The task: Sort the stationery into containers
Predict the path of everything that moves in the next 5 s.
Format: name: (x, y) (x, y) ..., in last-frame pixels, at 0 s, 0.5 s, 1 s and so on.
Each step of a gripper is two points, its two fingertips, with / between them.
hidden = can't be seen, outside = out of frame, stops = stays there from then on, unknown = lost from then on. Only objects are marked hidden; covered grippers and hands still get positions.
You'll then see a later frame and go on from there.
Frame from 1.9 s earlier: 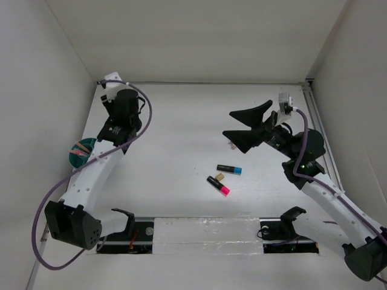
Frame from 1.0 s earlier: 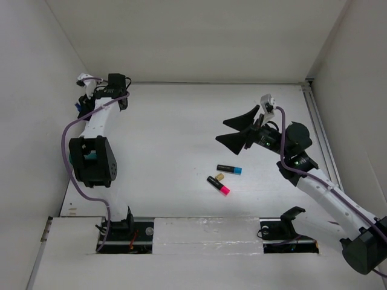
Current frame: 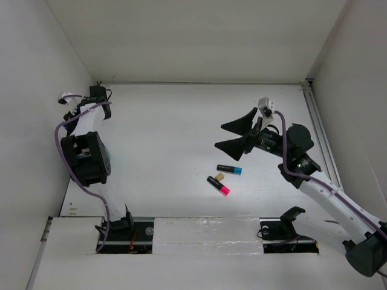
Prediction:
blue-capped clear bottle: (70, 129) (71, 132) (73, 134) hidden hidden hidden (82, 144) stops
robot's left gripper: (69, 135)/(71, 131) (70, 138)/(73, 134) (72, 140)/(74, 137) (77, 143)/(80, 139) (74, 142)/(80, 133) (81, 127)/(94, 113) (122, 98)/(145, 87) (144, 107)/(167, 102) (144, 109)/(167, 104) stops
robot's right gripper: (215, 142)/(221, 125) (217, 145)/(222, 127) (217, 146)/(222, 127) (218, 147)/(223, 127) (218, 147)/(223, 127) (216, 142)/(224, 125) (226, 123)/(245, 124) (234, 131)/(253, 139) (233, 128)/(249, 140) (236, 135)/(247, 144) (238, 138)/(241, 141)

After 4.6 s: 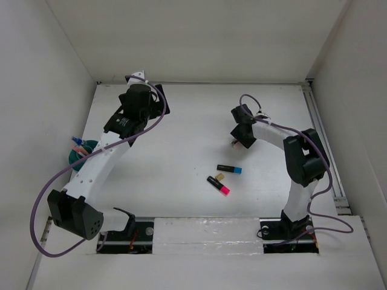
pink mini stapler: (236, 144) (235, 133) (232, 121) (214, 113) (193, 109) (188, 108) (187, 108) (187, 110) (191, 113) stops
robot's left gripper: (141, 109)/(164, 104) (143, 109)/(166, 105) (178, 113)/(195, 118) (188, 116)/(201, 124) (187, 115)/(200, 124) (185, 114)/(196, 121) (186, 115)/(193, 119) (187, 118)/(194, 122) (184, 119)/(197, 127) stops
robot's right gripper: (237, 137)/(245, 144) (236, 137)/(241, 141) (232, 112)/(238, 115) (201, 111)/(208, 112) (192, 106)/(198, 108) (186, 106)/(193, 108) (181, 107)/(187, 108) (183, 110)/(190, 110) (188, 115)/(194, 115) (189, 116)/(195, 115) (189, 118)/(194, 117)

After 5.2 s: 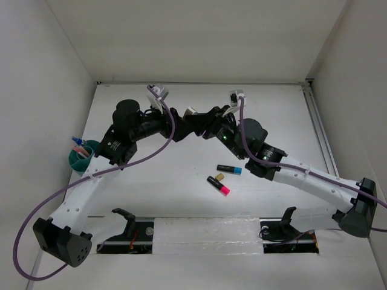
pink mini stapler: (190, 114) (184, 115) (179, 116) (176, 116) (174, 117) hidden hidden (85, 117) (84, 115) hidden hidden
robot's left gripper: (183, 118)/(194, 125) (181, 120)/(188, 125) (178, 122)/(183, 125) (176, 121)/(182, 124) (173, 121)/(177, 123) (171, 119)/(175, 121) (153, 104)/(158, 105) (101, 124)/(106, 121) (100, 124)/(104, 120) (106, 139)/(109, 135) (111, 143)/(116, 139)
robot's right gripper: (186, 117)/(192, 116) (180, 118)/(186, 117) (175, 119)/(181, 119) (176, 119)/(182, 120) (171, 118)/(178, 120) (173, 118)/(181, 119) (190, 121)/(199, 122) (202, 124)/(210, 124) (200, 128)/(209, 128) (201, 132)/(210, 132) (208, 136)/(216, 136)

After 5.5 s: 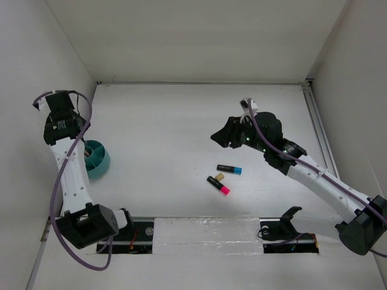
robot's left gripper: (77, 132)/(81, 128) (58, 140)/(61, 134) (63, 138)/(67, 134) (71, 132)/(76, 129) (62, 150)/(67, 146) (63, 162)/(67, 158) (67, 158)/(71, 154) (67, 155)/(71, 151) (69, 153)/(73, 150) (68, 155)/(72, 151) (69, 157)/(74, 154)
robot's right gripper: (211, 136)/(218, 135) (208, 141)/(214, 139) stops

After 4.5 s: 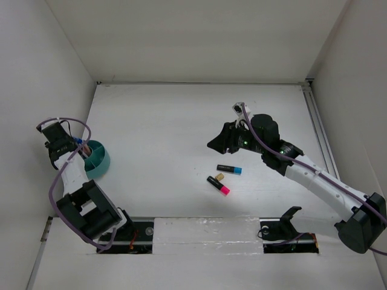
robot's left gripper: (67, 154)/(72, 151) (69, 157)/(74, 154) (70, 157)/(75, 153) (68, 157)/(73, 153) (70, 159)/(75, 155) (73, 162)/(77, 158) (72, 162)/(75, 157) (83, 164)/(84, 159) (87, 170)/(88, 164) stops

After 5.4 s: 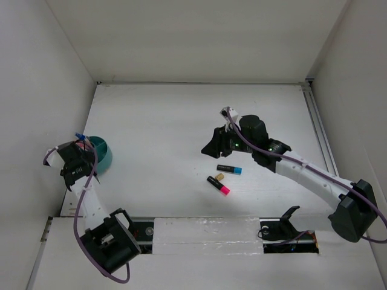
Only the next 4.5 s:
robot's left gripper: (86, 168)/(89, 157) (83, 160)/(87, 149) (113, 144)/(131, 134) (120, 153)/(137, 142) (130, 148)/(146, 136) (155, 138)/(174, 130) (150, 138)/(170, 133) (149, 139)/(170, 134) (146, 140)/(167, 134) (145, 139)/(166, 134)
robot's right gripper: (201, 151)/(207, 148) (200, 152)/(206, 149) (201, 149)/(207, 146) (223, 135)/(233, 134) (228, 149)/(239, 149) (232, 160)/(242, 158) (230, 165)/(242, 163) (224, 160)/(243, 170) (231, 161)/(243, 176) (236, 154)/(244, 169)

